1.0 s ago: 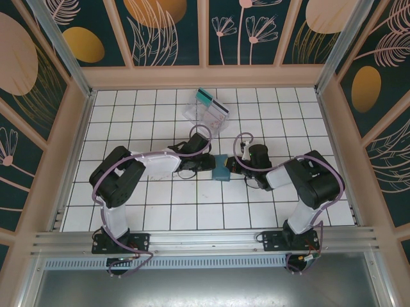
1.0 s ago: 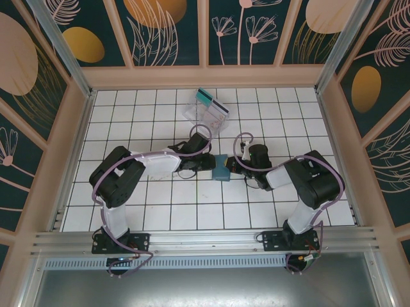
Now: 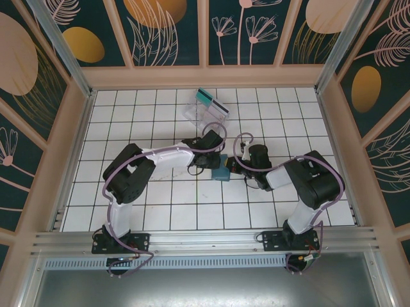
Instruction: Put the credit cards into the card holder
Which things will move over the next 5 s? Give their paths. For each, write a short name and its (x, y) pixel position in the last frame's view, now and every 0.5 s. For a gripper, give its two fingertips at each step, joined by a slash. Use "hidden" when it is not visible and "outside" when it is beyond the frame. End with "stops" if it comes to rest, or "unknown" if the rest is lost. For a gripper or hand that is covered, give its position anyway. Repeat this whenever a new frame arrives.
robot's right gripper: (227, 163)/(227, 163) (234, 166)/(237, 167) (242, 178)/(244, 179) (236, 174)/(237, 175) (234, 172)/(236, 173) (239, 169)/(241, 170) (235, 166)/(236, 167) (229, 164)/(231, 164) (228, 165)/(230, 165) (227, 165)/(227, 165) (228, 168)/(228, 168)

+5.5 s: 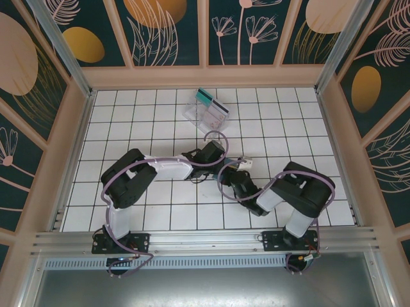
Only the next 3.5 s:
blue card holder wallet: (224, 170) (221, 170) (202, 174) (202, 166) (213, 165) stops
robot's left gripper: (218, 166)/(221, 166) (213, 164)/(217, 165) (198, 156)/(207, 156) (169, 149)/(180, 147) (147, 150)/(162, 146) (117, 144)/(138, 133) (100, 150)/(122, 140) (112, 143)/(135, 140)
robot's right gripper: (228, 169)/(228, 169) (224, 170)/(224, 170) (204, 173)/(204, 173) (206, 162)/(206, 162) (215, 156)/(220, 155) (259, 121)/(273, 123) (291, 136)/(309, 142) (278, 140)/(299, 144)

